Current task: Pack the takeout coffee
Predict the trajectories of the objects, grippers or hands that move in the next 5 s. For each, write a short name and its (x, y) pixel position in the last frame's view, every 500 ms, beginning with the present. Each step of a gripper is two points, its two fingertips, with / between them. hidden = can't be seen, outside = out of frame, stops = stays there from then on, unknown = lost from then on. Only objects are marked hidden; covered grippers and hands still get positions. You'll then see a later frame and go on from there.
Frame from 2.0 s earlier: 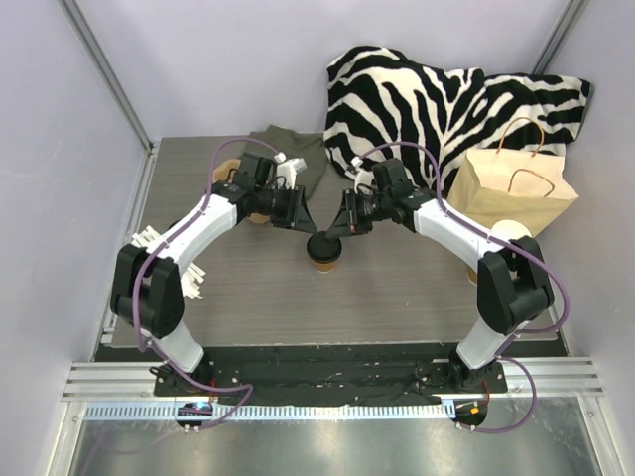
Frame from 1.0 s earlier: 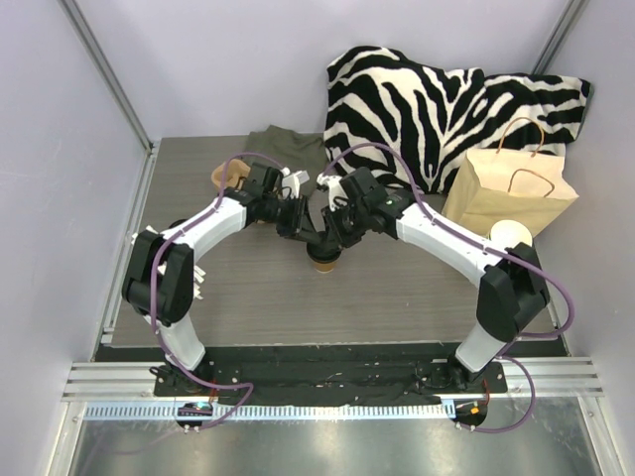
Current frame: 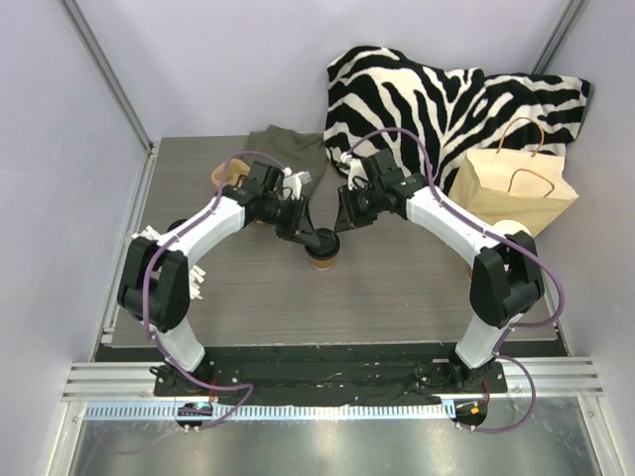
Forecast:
robot's left gripper: (315, 243)/(319, 243) (306, 228)/(313, 227) (310, 244)/(316, 243) (304, 239)/(309, 240) (312, 225)/(316, 227) (313, 246)/(315, 247) (313, 232)/(317, 234) (305, 233)/(310, 235) (302, 233)/(307, 235) (303, 252)/(307, 254) (300, 235)/(313, 242)
robot's right gripper: (336, 231)/(340, 230) (330, 238)/(335, 237) (328, 237)/(335, 236) (327, 239)/(335, 238) (334, 239)/(338, 238) (336, 250)/(338, 250) (336, 252)/(339, 252) (321, 233)/(324, 233) (313, 253)/(315, 253) stops

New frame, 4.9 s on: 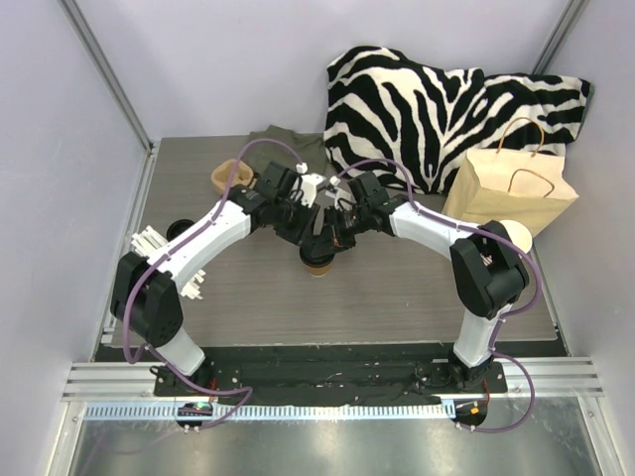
brown coffee cup with black lid: (316, 256) (316, 256) (316, 256) (310, 252) (275, 247) (243, 237) (225, 231) (218, 233) stops
robot's left gripper: (304, 239)/(312, 243) (275, 216)/(299, 224) (257, 218)/(280, 219) (250, 213)/(271, 208) (222, 207)/(242, 198) (200, 209)/(219, 195) (192, 212)/(211, 196) (191, 224)/(208, 204) (210, 207)/(225, 204) (227, 193)/(246, 197) (238, 184)/(250, 188)
robot's right gripper: (313, 255)/(314, 255) (315, 230)/(329, 230) (325, 262)/(344, 250) (316, 272)/(333, 258) (279, 266)/(294, 249) (245, 256)/(261, 242) (227, 251)/(243, 241) (225, 251)/(240, 242) (267, 195)/(279, 191) (304, 206)/(317, 202) (333, 203)/(347, 199)

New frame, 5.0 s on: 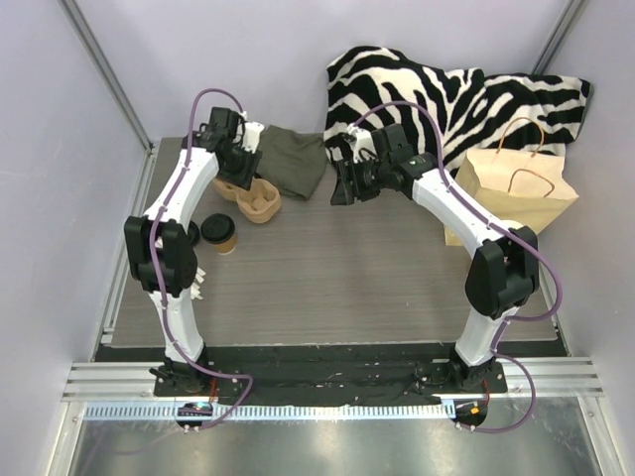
robot's left gripper: (239, 183)/(250, 188) (237, 195)/(239, 195) (229, 198)/(238, 195) (234, 193)/(240, 191) (235, 196)/(241, 195) (237, 197)/(240, 196) (239, 193)/(239, 193) (237, 185)/(237, 185) stops
robot's right gripper: (333, 202)/(347, 198) (333, 206)/(347, 202) (332, 207)/(346, 203) (331, 207)/(345, 204) (331, 208)/(344, 205) (330, 209)/(344, 206) (330, 209)/(344, 206) (329, 209)/(342, 206) (309, 193)/(321, 191) (256, 195)/(270, 181) (242, 201)/(251, 189)

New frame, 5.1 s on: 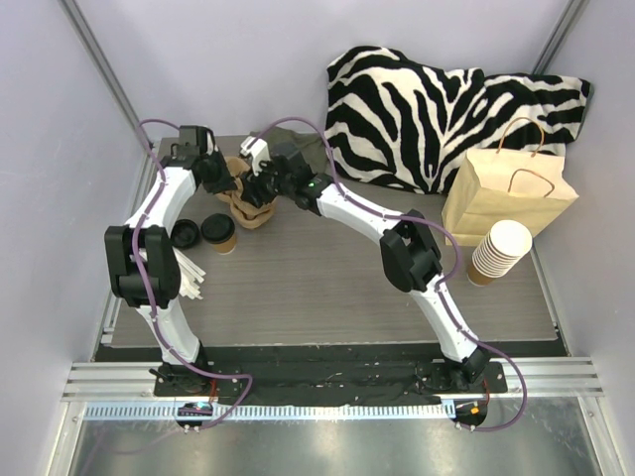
single pulp cup carrier: (241, 183) (241, 183) (241, 183) (240, 185) (240, 184) (240, 184) (240, 184) (237, 181) (235, 182) (234, 183) (239, 154)
robot's left gripper: (235, 186)/(236, 186) (235, 186)/(235, 186) (234, 187)/(234, 187) (233, 187)/(233, 187) (222, 192)/(230, 182) (230, 185)/(237, 175) (231, 188)/(237, 178) (227, 192)/(234, 180) (222, 198)/(234, 179) (219, 181)/(233, 158) (204, 156)/(222, 135)
robot's right gripper: (242, 199)/(251, 188) (240, 200)/(250, 189) (239, 201)/(245, 194) (242, 196)/(242, 196) (242, 195)/(242, 195) (241, 194)/(242, 194) (241, 194)/(241, 193) (239, 191)/(240, 191) (238, 187)/(238, 187) (237, 181)/(238, 181) (254, 148)/(254, 147)

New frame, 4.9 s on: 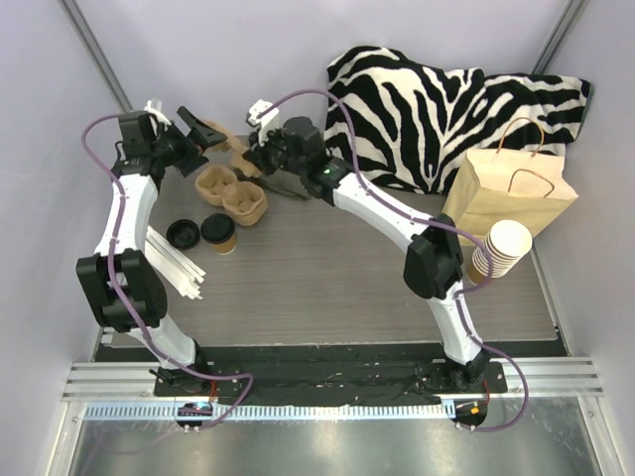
single pulp cup carrier: (232, 148) (275, 187) (266, 283) (249, 286) stops
brown paper bag with handles: (505, 195) (505, 195) (505, 195) (505, 195) (505, 195) (505, 195) (505, 195) (466, 202) (395, 231) (381, 243) (377, 247)
robot's left gripper: (207, 158)/(224, 136) (185, 158)/(210, 142) (176, 180)/(203, 163) (177, 193)/(203, 175) (191, 190)/(214, 175) (192, 188)/(214, 173) (191, 188)/(214, 174) (191, 189)/(214, 174) (189, 197)/(213, 182) (186, 226)/(214, 219) (193, 246)/(219, 245)
robot's right gripper: (247, 153)/(248, 153) (293, 190)/(293, 190) (286, 277)/(286, 276) (267, 297)/(265, 269) (349, 164)/(373, 138) (459, 156)/(496, 144) (464, 176)/(479, 172) (430, 182)/(430, 181) (373, 243)/(373, 242) (363, 275)/(370, 238) (379, 177)/(401, 142)

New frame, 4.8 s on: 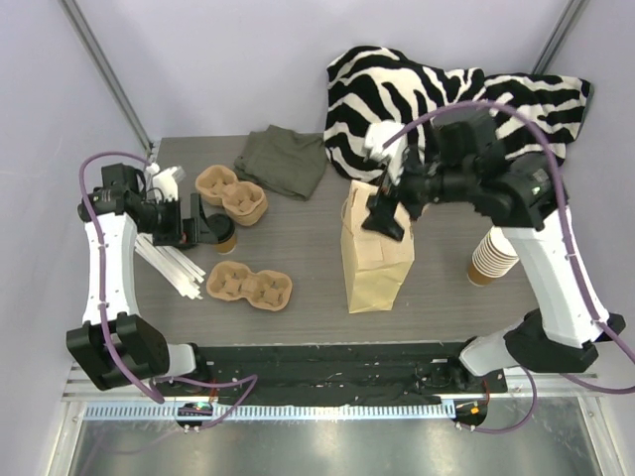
single pulp cup carrier: (249, 286) (249, 286) (249, 286) (249, 286) (249, 286) (249, 286) (255, 287) (261, 285) stops
brown paper bag with handles: (377, 247) (377, 247) (377, 247) (370, 247) (360, 246) (355, 245) (355, 244) (355, 245) (354, 249) stops
robot's left gripper: (189, 242)/(217, 239) (193, 248)/(219, 245) (194, 256)/(219, 250) (190, 262)/(217, 260) (196, 264)/(216, 264) (204, 276)/(217, 276) (215, 280)/(220, 280) (223, 262)/(223, 262) (225, 262)/(236, 271) (221, 266)/(238, 270) (224, 268)/(237, 269)
robot's right gripper: (364, 224)/(379, 182) (376, 179)/(390, 150) (375, 191)/(380, 167) (378, 189)/(378, 188) (374, 191)/(374, 190) (372, 190)/(372, 190) (373, 190)/(373, 190) (374, 191)/(374, 190) (375, 197)/(375, 197) stops

